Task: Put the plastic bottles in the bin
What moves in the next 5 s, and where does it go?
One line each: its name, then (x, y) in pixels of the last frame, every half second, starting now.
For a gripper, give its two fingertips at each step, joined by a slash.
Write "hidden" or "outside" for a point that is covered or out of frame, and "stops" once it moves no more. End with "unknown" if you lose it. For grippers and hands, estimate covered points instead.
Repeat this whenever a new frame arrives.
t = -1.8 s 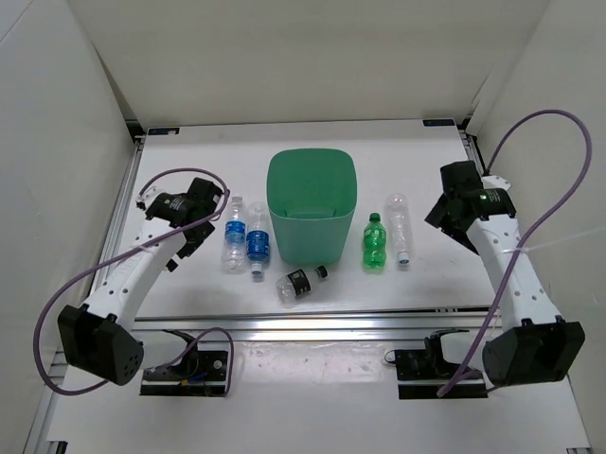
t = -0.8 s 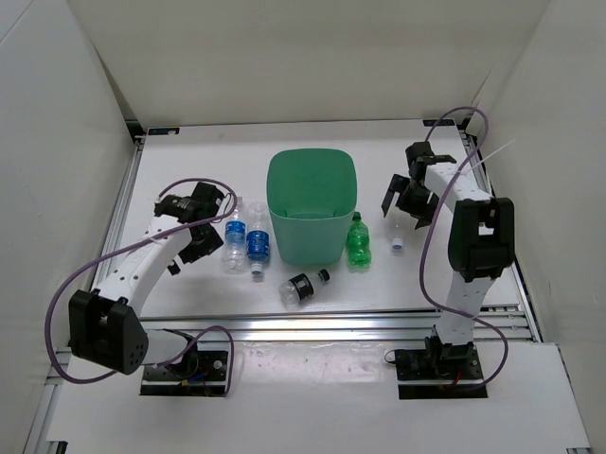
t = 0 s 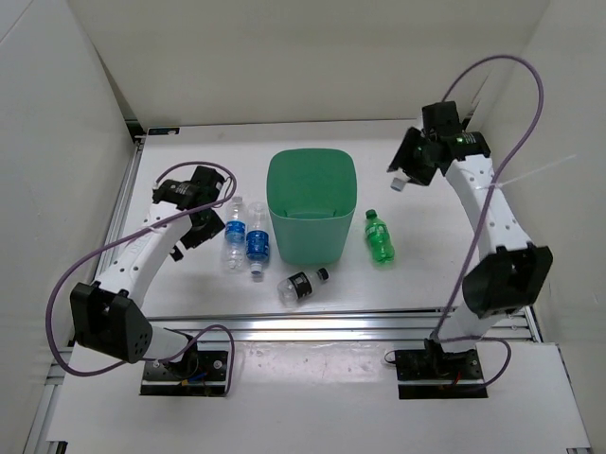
clear unlabelled bottle: (414, 156) (323, 161) hidden hidden hidden hidden hidden hidden hidden hidden hidden
clear bottle with light blue label: (235, 236) (235, 236) (235, 236) (228, 210) (221, 183) (215, 153) (301, 177) (313, 201) stops
green bottle: (379, 237) (379, 237) (371, 239) (366, 240) (363, 241) (359, 242) (359, 242) (359, 242) (360, 242) (374, 235) (371, 161)
robot's left gripper: (179, 256)/(208, 237) (181, 248)/(208, 229) (180, 249)/(208, 230) (215, 233)/(244, 222) (225, 242)/(242, 236) (211, 153)/(227, 142) (302, 167)/(325, 163) (247, 142)/(283, 130) (205, 200)/(240, 186) (209, 209)/(242, 197) (209, 216)/(240, 203)
robot's right gripper: (389, 171)/(407, 180) (309, 192)/(329, 191) (312, 174)/(351, 169) (350, 169)/(392, 165) (358, 158)/(401, 153) (356, 166)/(398, 161) (366, 166)/(408, 165) (383, 214)/(419, 221) (351, 227)/(379, 236) (358, 235)/(376, 244) (381, 122)/(402, 134)

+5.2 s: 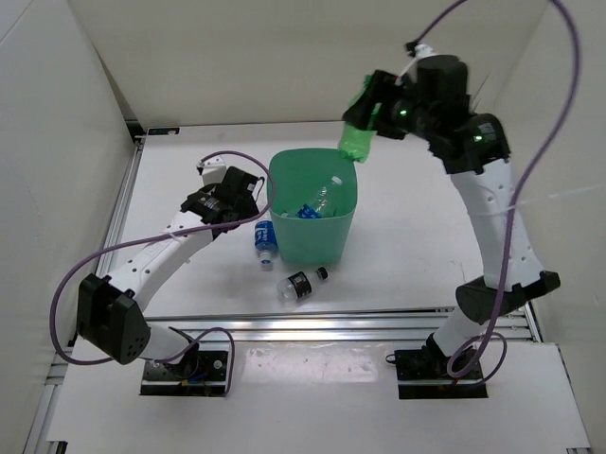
clear bottle with dark blue label: (265, 231) (265, 229) (271, 230) (275, 209) (284, 151) (298, 154) (315, 181) (322, 193) (322, 193) (315, 185) (315, 185)
green bottle: (361, 120) (313, 206) (331, 214) (331, 214) (331, 214) (331, 214) (331, 214) (331, 214) (331, 213) (327, 205) (327, 205)
robot's left gripper: (212, 221)/(243, 209) (229, 223)/(258, 213) (251, 226)/(277, 218) (252, 227)/(268, 222) (240, 127)/(261, 120) (290, 156)/(327, 158) (172, 162)/(211, 142) (168, 196)/(205, 176) (161, 216)/(196, 195) (163, 221)/(199, 202) (156, 229)/(192, 209)
robot's right gripper: (345, 116)/(368, 122) (333, 147)/(368, 151) (351, 159)/(387, 160) (356, 169)/(393, 171) (352, 182)/(387, 184) (368, 188)/(400, 200) (366, 251)/(379, 283) (337, 271)/(349, 302) (313, 271)/(328, 301) (298, 269)/(311, 293) (300, 272)/(301, 274)

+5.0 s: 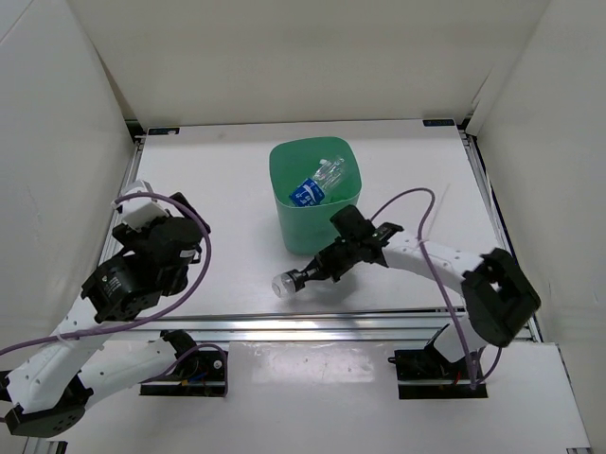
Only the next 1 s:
small bottle with black label: (295, 280) (297, 177) (298, 168)
robot's right gripper: (301, 277)/(302, 278) (305, 176)/(308, 184) (311, 145)/(335, 170)

